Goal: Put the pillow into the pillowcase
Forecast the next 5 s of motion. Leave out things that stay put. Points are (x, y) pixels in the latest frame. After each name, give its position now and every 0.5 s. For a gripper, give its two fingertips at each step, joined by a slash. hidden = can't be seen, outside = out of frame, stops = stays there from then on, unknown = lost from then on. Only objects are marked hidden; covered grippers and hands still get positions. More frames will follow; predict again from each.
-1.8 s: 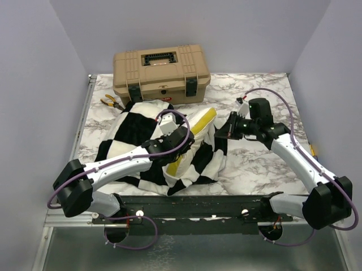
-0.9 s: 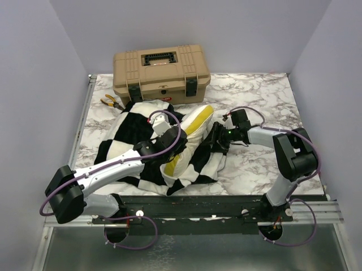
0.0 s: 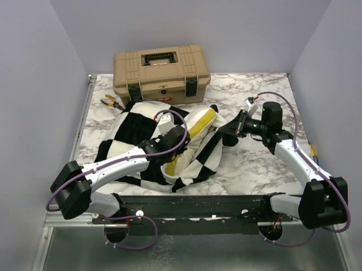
white pillow with yellow stripe: (169, 142) (170, 142) (170, 141) (172, 141) (173, 141) (174, 141) (174, 141) (182, 135) (186, 131) (185, 137) (184, 139)
black and white checkered pillowcase: (161, 146) (165, 143) (167, 142) (168, 142) (171, 141) (175, 141) (174, 141) (181, 136) (186, 133) (183, 139) (183, 141)
robot's left gripper: (182, 144)/(182, 144) (192, 148)/(192, 148) (203, 148)/(203, 148) (177, 131)/(194, 128) (204, 126)/(211, 124) (212, 125)/(222, 122) (194, 146)/(204, 143) (215, 149)/(216, 149) (228, 137)/(228, 137) (214, 143)/(221, 141) (214, 141)/(223, 138)
robot's right gripper: (219, 129)/(219, 129) (215, 113)/(215, 113) (215, 111)/(215, 111) (214, 110)/(214, 110) (214, 110)/(214, 110) (216, 108)/(216, 108) (216, 109)/(216, 109) (216, 108)/(216, 108) (222, 99)/(222, 99) (232, 109)/(248, 113) (231, 138)/(245, 144)

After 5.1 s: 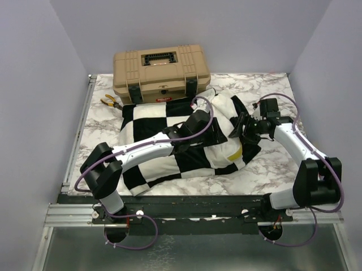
white pillow with yellow stripe: (184, 139) (183, 139) (178, 138) (176, 138) (176, 137) (175, 136) (167, 137) (164, 136) (167, 139) hidden hidden
black and white checkered pillowcase: (183, 141) (182, 141) (178, 139) (178, 139) (175, 138) (172, 138) (164, 141) (158, 139) (162, 142) (171, 144) (174, 145)
robot's left gripper: (218, 141)/(227, 140) (216, 143)/(228, 145) (209, 138)/(209, 138) (205, 136)/(205, 136) (207, 134)/(207, 134) (223, 138)/(228, 138) (178, 116)/(197, 115) (162, 121)/(182, 122) (203, 124)/(207, 123) (219, 129)/(232, 128) (189, 112)/(207, 111)
robot's right gripper: (230, 136)/(240, 141) (221, 128)/(223, 131) (228, 116)/(240, 122) (223, 138)/(231, 142) (224, 137)/(224, 137) (222, 132)/(222, 132) (218, 122)/(218, 122) (216, 120)/(216, 120) (217, 115)/(217, 115) stops

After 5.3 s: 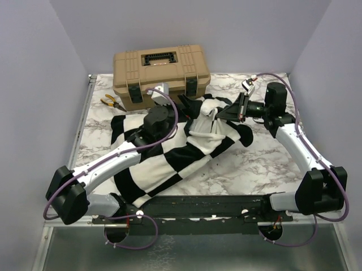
black and white checkered pillowcase: (174, 146) (181, 149) (181, 148) (173, 140) (132, 115) (114, 110) (161, 135) (182, 151) (189, 158) stops
robot's left gripper: (185, 103)/(201, 100) (144, 103)/(164, 95) (121, 165)/(139, 155) (142, 147)/(142, 147) (93, 82)/(93, 82) (126, 78)/(126, 78) (200, 114)/(201, 114) (217, 93)/(237, 93) (144, 99)/(163, 94) (104, 139)/(123, 132) (105, 147)/(123, 140)
robot's right gripper: (218, 115)/(218, 115) (217, 119)/(228, 123) (223, 122)/(238, 126) (221, 119)/(236, 123) (220, 104)/(233, 108) (221, 105)/(234, 111) (228, 83)/(243, 88) (234, 77)/(251, 82) (235, 98)/(253, 104) (253, 131)/(272, 138) (255, 132)/(275, 137)

